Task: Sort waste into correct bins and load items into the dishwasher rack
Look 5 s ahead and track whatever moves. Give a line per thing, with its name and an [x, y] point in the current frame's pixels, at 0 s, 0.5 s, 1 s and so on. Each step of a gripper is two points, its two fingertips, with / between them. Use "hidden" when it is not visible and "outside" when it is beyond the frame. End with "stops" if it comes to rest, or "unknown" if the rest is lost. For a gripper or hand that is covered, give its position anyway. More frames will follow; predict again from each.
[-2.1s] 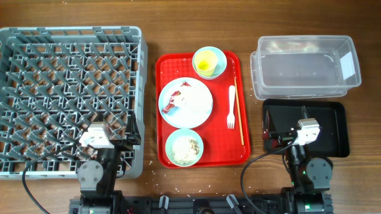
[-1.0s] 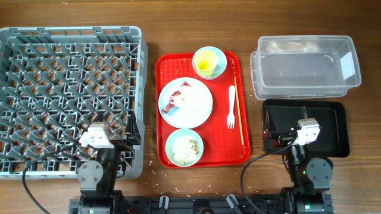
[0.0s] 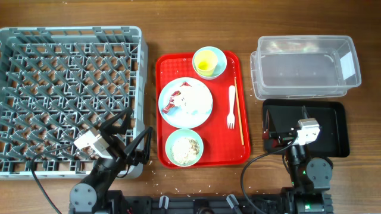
robot's left gripper: [130, 108]/[149, 126] [130, 109]/[155, 125] [111, 109]/[138, 112] [98, 115]/[125, 110] stops
robot's right gripper: [268, 110]/[301, 107] [268, 110]/[301, 107] [263, 112]/[282, 108] [260, 112]/[270, 103] [229, 93]/[253, 84] [205, 95]/[228, 100] [194, 106]/[220, 107] [173, 91]/[204, 88] [183, 96]/[193, 95] [188, 102]/[189, 102] [192, 85]/[193, 85]

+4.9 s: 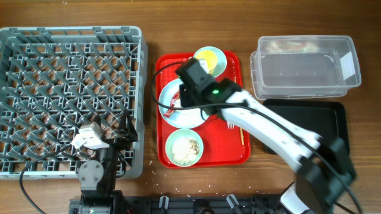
crumpled white napkin: [195, 102] [195, 102] [195, 102] [195, 102] [195, 102] hidden hidden hidden [303, 67] hidden hidden
red snack wrapper: [177, 100] [177, 100] [177, 100] [177, 100] [177, 100] [179, 100] [182, 99] [182, 99] [201, 94] [251, 80] [281, 70]
robot's right gripper: [190, 91]/[190, 91] [261, 49]/[261, 49] [247, 47]/[272, 57] [183, 106]/[203, 104] [194, 107]/[194, 107] [246, 53]/[246, 54] [276, 45]/[304, 57] [172, 87]/[191, 88] [169, 103]/[180, 108] [228, 60]/[228, 60] [262, 53]/[289, 68]

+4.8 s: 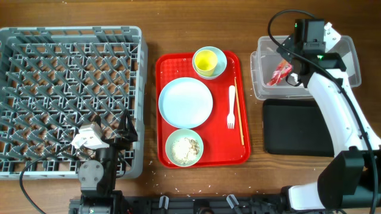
red snack wrapper: [280, 71] [283, 68] [286, 65] [286, 64] [286, 64] [286, 64] [286, 64] [286, 64] [286, 64] [286, 64] hidden
light green bowl: [185, 147] [185, 147] [185, 147] [185, 147] [185, 147] [185, 147] [184, 147] [184, 147] [188, 143] [191, 141] [193, 142]
robot's left gripper: [99, 116]/[126, 110] [99, 116]/[126, 110] [99, 116]/[126, 110] [134, 108]/[154, 127] [191, 116]/[214, 138] [198, 146]/[215, 152] [194, 150]/[205, 152] [200, 152]/[203, 152] [205, 148]/[205, 148] [208, 146]/[208, 146] [205, 140]/[216, 143]
robot's right gripper: [290, 46]/[314, 66] [191, 97]/[219, 96] [263, 72]/[294, 86] [264, 72]/[295, 85] [264, 72]/[295, 85] [264, 71]/[295, 85] [264, 71]/[295, 85] [264, 71]/[295, 85] [264, 71]/[295, 85] [264, 71]/[295, 85] [263, 65]/[294, 79]

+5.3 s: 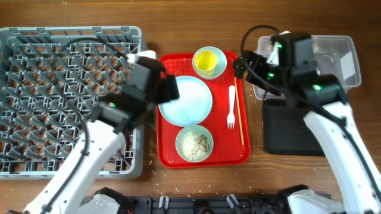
yellow cup: [205, 62] [205, 62] [205, 62] [205, 62] hidden [168, 34] [139, 50] [108, 67] [76, 84] [76, 88] [76, 89]
robot's left gripper: [151, 87]/[178, 83] [108, 79]/[131, 64] [202, 62]/[225, 73] [218, 49]/[229, 55] [215, 65]/[218, 66] [183, 29]/[183, 29] [66, 46]/[66, 46] [70, 74]/[70, 74] [63, 94]/[63, 90] [72, 77]/[72, 77] [78, 70]/[78, 70]
robot's right gripper: [232, 63]/[259, 75] [199, 68]/[226, 69] [291, 62]/[309, 85] stops

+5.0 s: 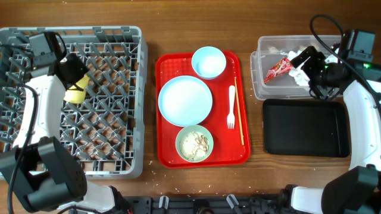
light green bowl: [194, 143] [194, 143] [194, 143] [194, 143] [194, 143] [194, 142] [195, 140] [195, 139] [250, 123] [308, 122] [299, 119]
rice and food scraps: [194, 146] [194, 146] [194, 146] [194, 146] [194, 146] [194, 146] hidden hidden [252, 126] [313, 125] [302, 131]
robot's left gripper: [77, 71]/[77, 71] [48, 88]/[48, 88] [65, 103]/[79, 75] [71, 94]/[91, 69] [68, 95]/[88, 70] stops
robot's right gripper: [291, 61]/[310, 84] [292, 60]/[310, 83] [292, 60]/[310, 83] [293, 58]/[310, 82] [204, 79]/[231, 85] [171, 140]/[197, 128] [172, 152]/[179, 147] [180, 148]/[181, 148] [265, 98]/[266, 98] [301, 106]/[301, 106] [299, 111]/[299, 111]

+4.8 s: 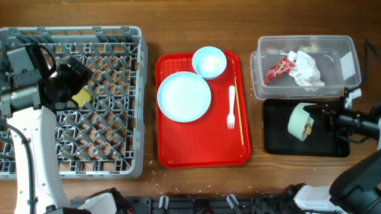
light green bowl: [301, 122] [295, 114] [300, 116] [303, 111] [301, 109] [296, 108] [284, 112] [250, 124] [207, 133] [209, 139] [212, 142]
rice and food scraps: [307, 127] [294, 137] stops
robot's right gripper: [304, 108]/[304, 108] [305, 103]/[305, 104] [315, 106]/[315, 106] [322, 100]/[321, 100] [317, 98]/[317, 98] [306, 104]/[306, 104] [304, 104]/[304, 104] [220, 125]/[220, 125] [190, 136]/[191, 136] [196, 149]/[197, 148] [172, 133]/[200, 119]

